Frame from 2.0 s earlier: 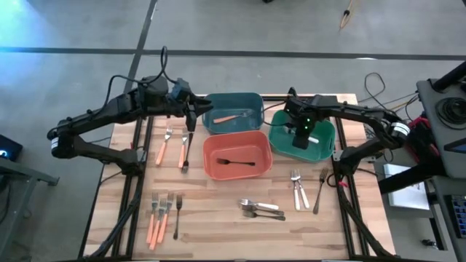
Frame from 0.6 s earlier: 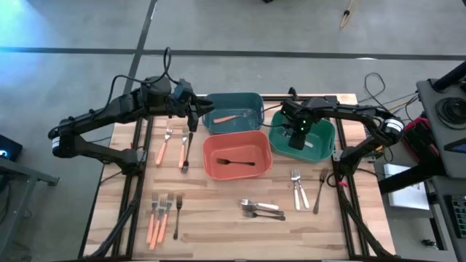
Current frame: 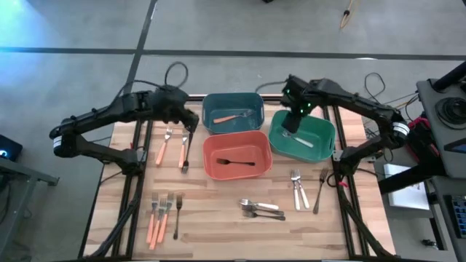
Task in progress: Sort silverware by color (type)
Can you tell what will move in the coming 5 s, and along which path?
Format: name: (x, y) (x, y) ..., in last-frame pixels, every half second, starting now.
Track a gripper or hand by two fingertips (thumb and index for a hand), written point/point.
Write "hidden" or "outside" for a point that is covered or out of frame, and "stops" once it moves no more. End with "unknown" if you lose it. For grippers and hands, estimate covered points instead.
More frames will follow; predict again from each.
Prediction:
black fork: (188, 154) (188, 154) (188, 154) (188, 154) (186, 154) (184, 150) (186, 142) (203, 129) (226, 141) (237, 153) (238, 156)
robot's left gripper: (194, 115)/(197, 117) (187, 144)/(191, 145) (188, 147)/(192, 148) (188, 149)/(191, 151) (188, 151)/(188, 151) (188, 148)/(188, 148) (187, 136)/(187, 136) (208, 117)/(208, 117) (234, 138)/(234, 138) (242, 154)/(242, 154) (240, 156)/(240, 156)
robot's right gripper: (288, 118)/(291, 114) (282, 98)/(284, 94) (280, 98)/(283, 95) (280, 99)/(282, 95) (280, 98)/(282, 95) (280, 99)/(282, 95) (280, 99)/(282, 96) (281, 100)/(284, 97) (284, 111)/(286, 107) (281, 118)/(283, 115) (280, 119)/(283, 115)

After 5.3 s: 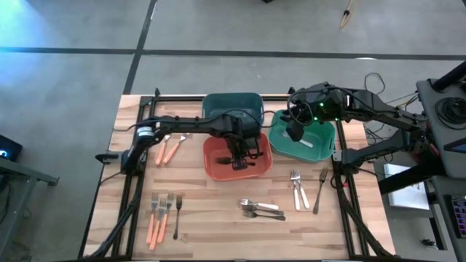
robot's left gripper: (243, 157)/(243, 157) (241, 157)/(241, 157) (240, 156)/(240, 156) (239, 155)/(240, 157) (245, 140)/(246, 142) (229, 121)/(230, 123) (199, 128)/(200, 129) (173, 140)/(174, 141) (175, 144)/(177, 145) (171, 147)/(176, 151) (171, 150)/(175, 152)
robot's right gripper: (281, 118)/(283, 114) (281, 118)/(283, 114) (281, 118)/(283, 114) (281, 117)/(283, 113) (279, 118)/(282, 114) (287, 126)/(290, 123) (287, 127)/(290, 124) (284, 129)/(287, 126) stops

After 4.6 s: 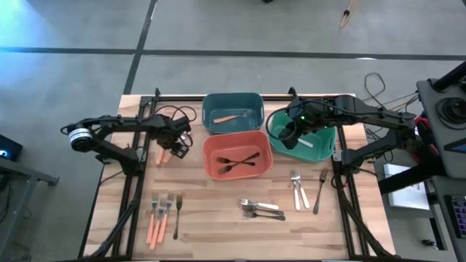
orange-handled fork: (177, 146) (176, 146) (190, 129) (203, 111) (216, 99) (224, 106) (231, 113) (234, 115) stops
robot's left gripper: (170, 148)/(175, 152) (172, 150)/(175, 152) (175, 141)/(177, 142) (185, 109)/(186, 110) (211, 100)/(212, 101) (225, 106)/(225, 108) (226, 115)/(227, 116) (228, 116)/(228, 118) (227, 116)/(228, 118) (227, 115)/(228, 118) (229, 97)/(231, 100)
robot's right gripper: (283, 131)/(286, 128) (283, 131)/(286, 127) (283, 131)/(286, 127) (284, 129)/(286, 125) (284, 128)/(286, 125) (284, 128)/(287, 124) (284, 127)/(287, 123) (284, 126)/(287, 122) (284, 126)/(287, 122) (284, 126)/(287, 123) (283, 140)/(286, 138)

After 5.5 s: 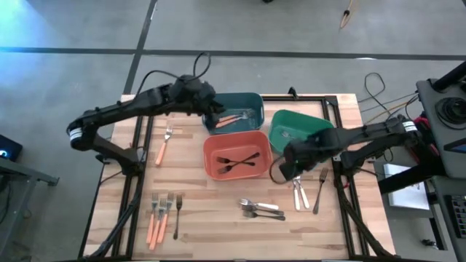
white-handled fork: (302, 189) (302, 189) (302, 189) (302, 189) (302, 189) (303, 189) (310, 191) (288, 166) (297, 138) (301, 137) (297, 140)
robot's right gripper: (294, 173)/(297, 171) (303, 187)/(307, 185) (303, 188)/(307, 185) (300, 186)/(307, 183) (298, 189)/(305, 185) (302, 188)/(303, 187) (306, 188)/(307, 188) (287, 159)/(287, 158) (293, 129)/(293, 128) (299, 137)/(299, 137) (293, 139)/(294, 138)

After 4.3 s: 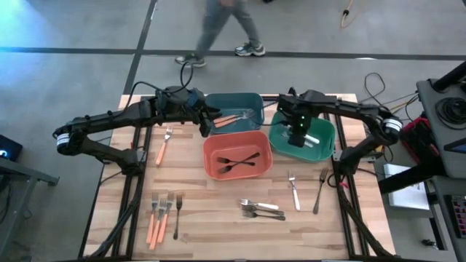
white-handled fork: (303, 135) (299, 139) (297, 140) (295, 141) stops
hand on the left: outside outside outside outside (141, 17)/(138, 27) (143, 51)/(138, 63) (152, 47)/(147, 57) (160, 45)/(157, 57) (166, 38)/(162, 51) (171, 31)/(167, 44) outside
hand on the right: outside outside outside outside (208, 11)/(211, 17) (199, 22)/(200, 30) (215, 6)/(216, 13) (215, 7)/(214, 16) (218, 5)/(217, 13) (220, 3)/(220, 11) (207, 2)/(205, 9)
robot's left gripper: (220, 111)/(222, 114) (219, 109)/(221, 112) (219, 109)/(221, 111) (219, 109)/(221, 111) (219, 109)/(221, 111) (208, 114)/(210, 116) (181, 137)/(184, 138) (179, 167)/(183, 168) (163, 203)/(167, 204) (171, 221)/(174, 222) (166, 221)/(171, 222)
robot's right gripper: (298, 134)/(298, 133) (295, 139)/(295, 138) (292, 140)/(293, 138) (292, 140)/(293, 137) (291, 141)/(294, 136) (282, 129)/(286, 126) (271, 113)/(274, 110) stops

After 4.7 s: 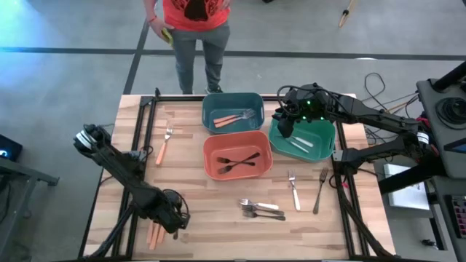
orange-handled fork: (165, 218) (165, 218) (165, 218) (165, 218) (166, 215) (168, 211) (177, 193) (189, 146) (209, 111) (222, 106) (226, 110)
hand on the left: (173, 28)/(169, 41) outside outside outside outside (34, 31)/(37, 41) (31, 36)/(34, 48) outside outside outside outside
hand on the right: (221, 2)/(221, 9) (197, 2)/(195, 9) (172, 2)/(170, 8) (148, 1)/(145, 7) (117, 3)/(115, 10) (91, 3)/(90, 10) outside outside outside outside outside
robot's left gripper: (169, 224)/(172, 225) (163, 218)/(169, 220) (163, 216)/(169, 218) (165, 217)/(170, 219) (168, 218)/(169, 218) (165, 216)/(166, 217) (175, 203)/(176, 204) (196, 150)/(197, 151) (216, 102)/(217, 103) (230, 101)/(230, 102) (233, 110)/(233, 110)

